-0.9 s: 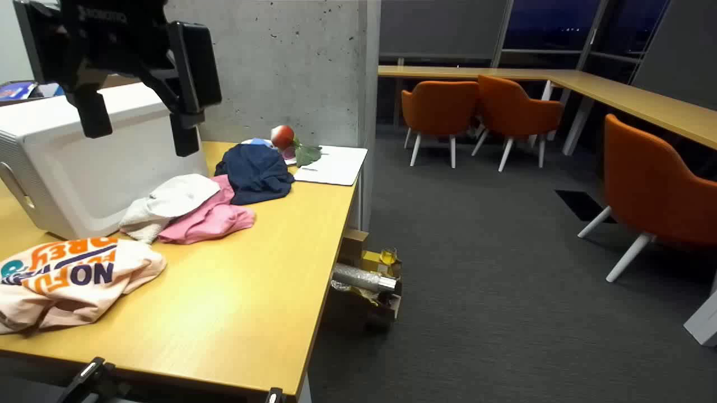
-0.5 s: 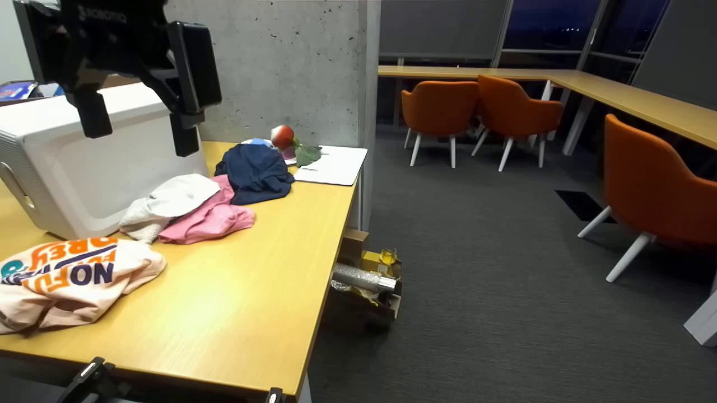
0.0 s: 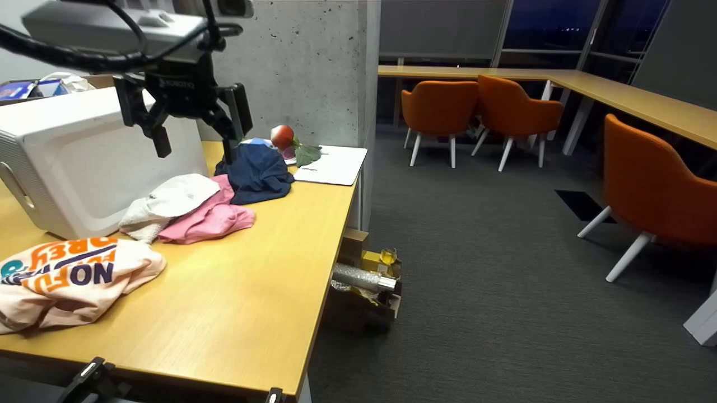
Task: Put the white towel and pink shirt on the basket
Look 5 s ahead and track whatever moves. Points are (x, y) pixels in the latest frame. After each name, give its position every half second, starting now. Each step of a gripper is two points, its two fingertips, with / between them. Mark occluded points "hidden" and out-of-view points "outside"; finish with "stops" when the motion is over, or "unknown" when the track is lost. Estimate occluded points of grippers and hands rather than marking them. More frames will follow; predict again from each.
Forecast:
white towel: (168, 205) (168, 205) (168, 205) (167, 207) (165, 210) (170, 206) (179, 198) (174, 185) (159, 169) (144, 152) (135, 143)
pink shirt: (210, 216) (210, 216) (210, 216) (209, 217) (209, 217) (212, 208) (219, 192) (206, 167) (179, 136) (153, 105) (130, 88)
gripper: (230, 163)/(168, 156) (237, 180)/(191, 177) (227, 192)/(187, 190) (217, 204)/(179, 203) (211, 215)/(182, 215) (208, 212)/(200, 212) (218, 182)/(216, 182) (157, 116)/(154, 115) (111, 82)/(107, 82) (120, 52)/(116, 52) (104, 29)/(100, 28)

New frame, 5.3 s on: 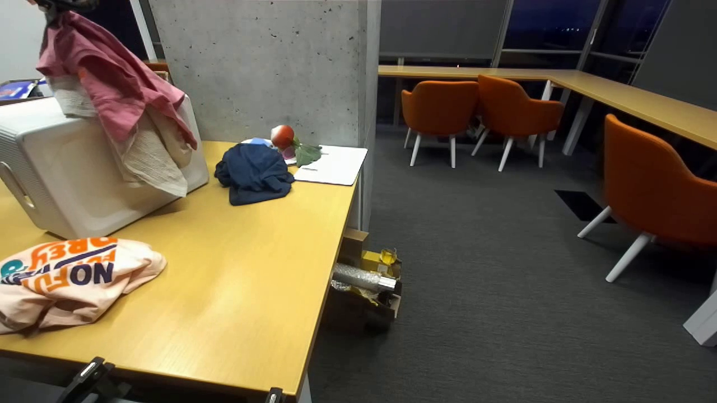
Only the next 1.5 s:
white towel: (129, 137) (100, 148) (86, 164) (83, 170)
pink shirt: (115, 77) (77, 91) (71, 107) (73, 113)
gripper: (60, 25)/(55, 24) outside (2, 61)/outside (27, 71)/outside

